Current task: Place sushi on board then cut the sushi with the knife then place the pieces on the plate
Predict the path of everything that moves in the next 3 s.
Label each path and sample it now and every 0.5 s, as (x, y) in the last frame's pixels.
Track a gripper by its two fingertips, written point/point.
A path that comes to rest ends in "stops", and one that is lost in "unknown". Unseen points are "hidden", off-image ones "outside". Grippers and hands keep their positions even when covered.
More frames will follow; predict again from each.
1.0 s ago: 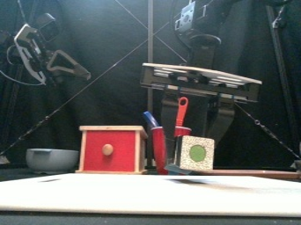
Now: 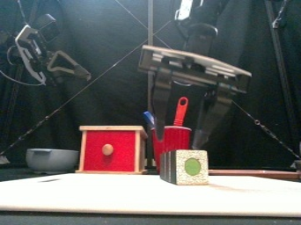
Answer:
right gripper: (159, 140)/(197, 148) (169, 124)/(192, 131) (178, 108)/(186, 113) (184, 98)/(182, 101) (175, 106)/(179, 111) (179, 112)/(183, 118) (178, 116)/(182, 118)

